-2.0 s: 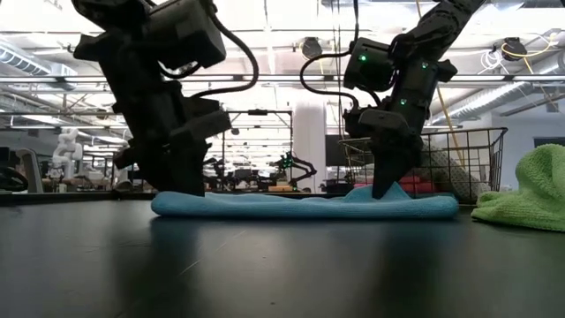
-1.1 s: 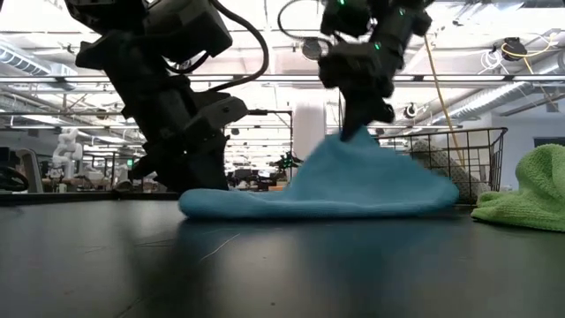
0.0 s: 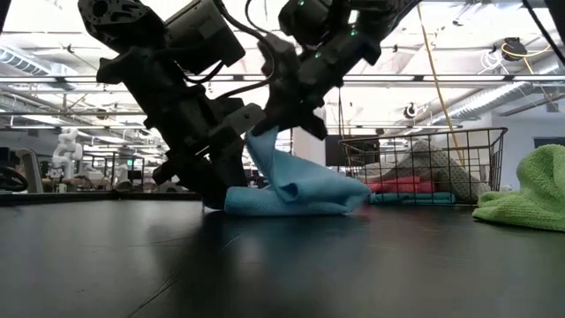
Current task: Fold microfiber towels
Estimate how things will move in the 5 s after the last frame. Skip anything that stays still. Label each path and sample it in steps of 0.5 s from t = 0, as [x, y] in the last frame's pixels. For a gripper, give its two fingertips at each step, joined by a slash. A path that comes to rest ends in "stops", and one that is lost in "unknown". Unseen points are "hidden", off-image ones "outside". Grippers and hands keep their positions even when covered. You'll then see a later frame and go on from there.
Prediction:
blue microfiber towel: [292, 186] [285, 192] [278, 197] [275, 199] [275, 199] [275, 199] [275, 199] [275, 199] [273, 199] [273, 197] [272, 182]
robot's left gripper: [230, 216]/[242, 213] [221, 215]/[233, 212] [178, 196]/[190, 193] [176, 195]/[189, 192] [176, 194]/[188, 192] [177, 193]/[190, 191] [180, 191]/[193, 189] [185, 190]/[198, 187] [185, 190]/[199, 187] [186, 190]/[200, 186] [158, 210]/[172, 205]
robot's right gripper: [256, 135]/[256, 135] [247, 150]/[247, 151] [233, 135]/[239, 144] [227, 118]/[234, 132] [314, 129]/[306, 136] [298, 127]/[284, 125] [325, 175]/[307, 169] [318, 178]/[300, 169] [315, 207]/[299, 197] [301, 198]/[299, 197] [275, 154]/[275, 153]

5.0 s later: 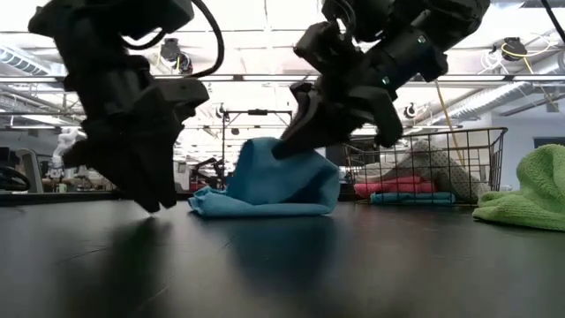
blue microfiber towel: [272, 182] [252, 165] [260, 185] [265, 191] [267, 193] [267, 193] [261, 196] stops
robot's left gripper: [158, 210]/[172, 205] [176, 225]/[192, 219] [183, 224]/[199, 218] [178, 217]/[193, 210] [203, 164]/[218, 155] [240, 172]/[254, 162] [225, 206]/[240, 198] [166, 215]/[181, 211] [167, 164]/[181, 159] [211, 195]/[225, 189] [209, 209]/[223, 204]
robot's right gripper: [275, 154]/[275, 153] [245, 115]/[245, 115] [241, 159]/[241, 159] [268, 184]/[264, 185] [277, 105]/[270, 111] [305, 167]/[305, 167] [306, 212]/[306, 212] [323, 231]/[323, 231] [323, 230]/[323, 230] [311, 193]/[311, 193] [308, 183]/[308, 183]

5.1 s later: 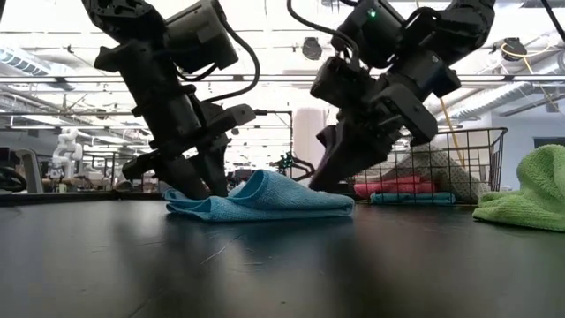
blue microfiber towel: [260, 200] [260, 200] [269, 201] [276, 202] [283, 203] [298, 204] stops
robot's left gripper: [209, 209]/[224, 204] [208, 212]/[225, 203] [223, 203]/[239, 192] [249, 189]/[263, 178] [244, 193]/[259, 182] stops
robot's right gripper: [313, 188]/[313, 188] [334, 216]/[334, 216] [339, 166]/[339, 166] [338, 149]/[338, 149] [354, 217]/[354, 217] [369, 196]/[369, 196] [405, 182]/[405, 184] [384, 177]/[389, 185] [381, 186]/[389, 197] [384, 193]/[393, 204] [382, 189]/[386, 196]

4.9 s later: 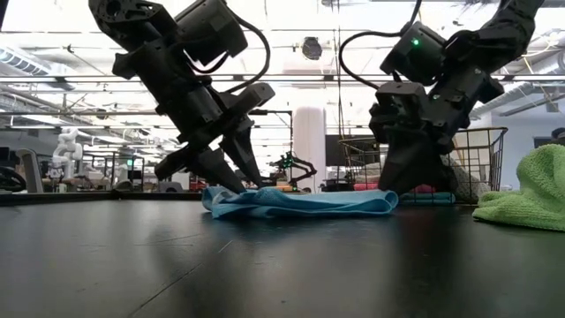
robot's right gripper: [381, 188]/[386, 196] [369, 177]/[369, 177] [388, 170]/[389, 171] [384, 144]/[388, 163] [330, 91]/[330, 105] [340, 186]/[337, 192] [324, 167]/[321, 173] [332, 200]/[329, 203] [333, 208]/[331, 211] [335, 193]/[333, 197] [340, 223]/[337, 225]

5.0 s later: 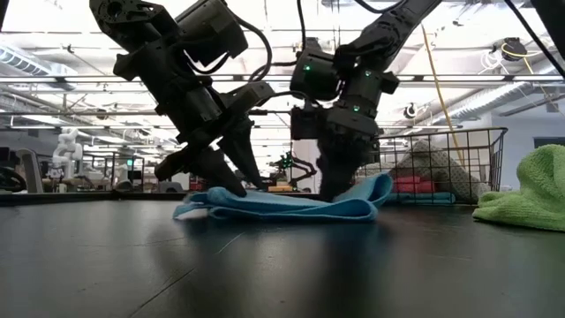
blue microfiber towel: [290, 203] [295, 203] [298, 203] [298, 203] [290, 203] [306, 185] [328, 162] [350, 140] [354, 110] [370, 106] [395, 102]
robot's left gripper: [246, 193]/[259, 184] [246, 193]/[259, 184] [246, 193]/[259, 184] [246, 193]/[259, 184] [246, 193]/[259, 184] [246, 193]/[259, 184] [257, 135]/[268, 124] [255, 132]/[265, 122] [252, 135]/[262, 125] stops
robot's right gripper: [340, 223]/[337, 225] [338, 195]/[337, 199] [345, 201]/[344, 203] [357, 218]/[355, 221] [377, 243]/[377, 244] [363, 229]/[363, 229] [356, 161]/[356, 161] [358, 99]/[358, 99] [355, 50]/[355, 50] [364, 66]/[364, 66] [386, 56]/[386, 57]

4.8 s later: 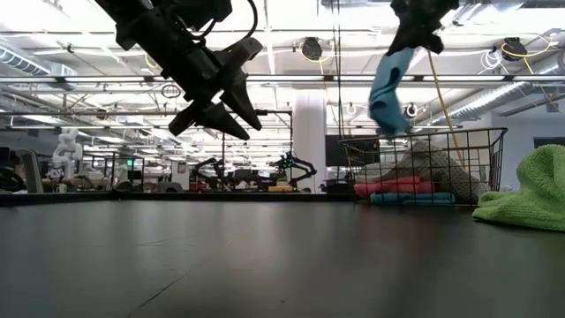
blue microfiber towel: [389, 94] [403, 115] [417, 137] [423, 149] [427, 158] [429, 162] stops
robot's right gripper: [387, 55]/[387, 55] [378, 64]/[378, 64] [449, 127]/[449, 127] [448, 147]/[448, 147] [451, 152]/[452, 151] [460, 155]/[462, 149] [398, 137]/[401, 137] [365, 141]/[365, 141] [370, 65]/[370, 65] [493, 54]/[493, 54] outside

